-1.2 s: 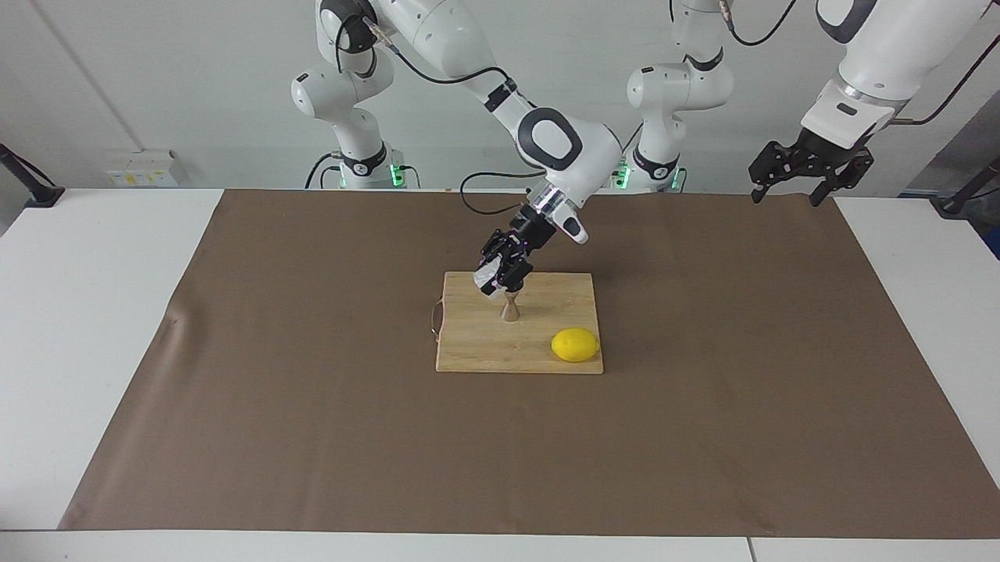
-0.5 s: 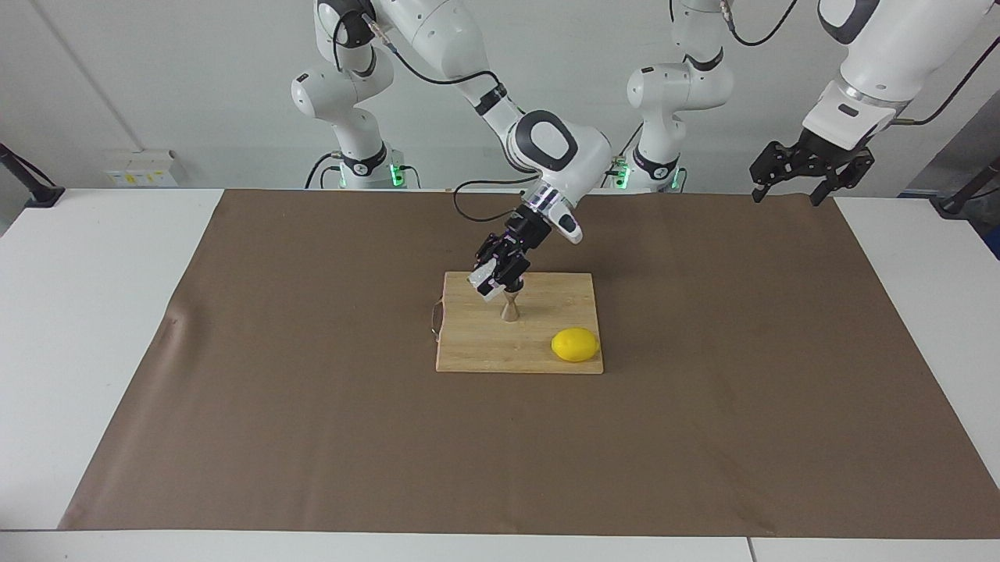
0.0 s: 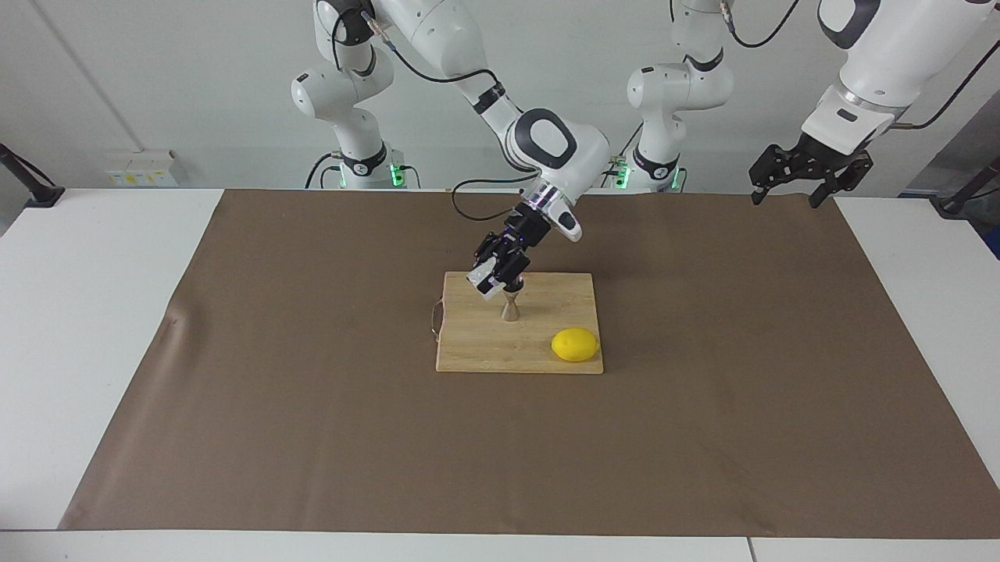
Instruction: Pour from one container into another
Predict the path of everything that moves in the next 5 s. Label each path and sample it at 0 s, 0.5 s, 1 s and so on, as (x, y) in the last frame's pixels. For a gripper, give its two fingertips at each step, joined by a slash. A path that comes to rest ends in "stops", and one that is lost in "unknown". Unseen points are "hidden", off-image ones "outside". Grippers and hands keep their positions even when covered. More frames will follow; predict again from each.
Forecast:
small translucent white cup: (486, 278) (487, 276) (489, 274) (491, 270) (490, 271) (487, 277) (484, 281) (468, 285) (422, 297) (396, 310) (372, 317)
robot's right gripper: (479, 293)/(470, 283) (486, 289)/(477, 281) (484, 287)/(474, 279) (486, 283)/(475, 277) (486, 284)/(475, 277) (479, 292)/(471, 284) (474, 297)/(469, 288) (449, 292)/(450, 281) (409, 310)/(415, 296) (371, 327)/(380, 309) (348, 338)/(356, 318)

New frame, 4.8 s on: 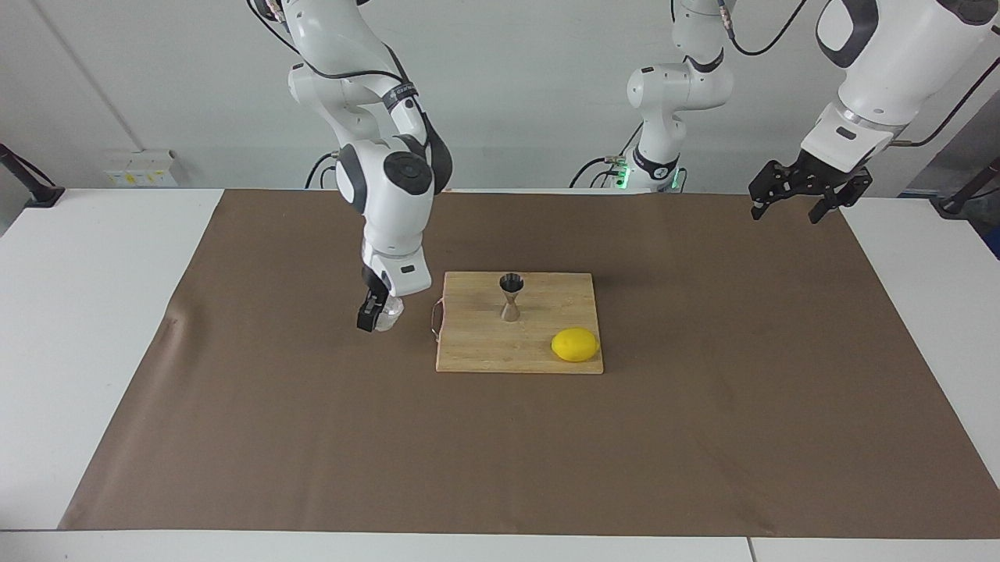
small translucent white cup: (386, 312) (357, 321) (351, 316) (344, 318) stops
robot's left gripper: (759, 215)/(812, 218) (759, 215)/(813, 218) (759, 216)/(812, 219) (759, 219)/(812, 222) (757, 219)/(810, 222) (758, 219)/(811, 222) (760, 220)/(813, 222) (772, 235)/(826, 236) (773, 227)/(828, 228) (778, 218)/(834, 219) (783, 213)/(839, 214)
robot's right gripper: (355, 333)/(364, 313) (341, 337)/(346, 316) (349, 334)/(350, 315) (341, 336)/(342, 317) (341, 339)/(343, 312) (337, 338)/(339, 303) (319, 308)/(330, 272) (312, 287)/(343, 255) (302, 274)/(352, 258) (283, 245)/(337, 249) (273, 222)/(327, 228)

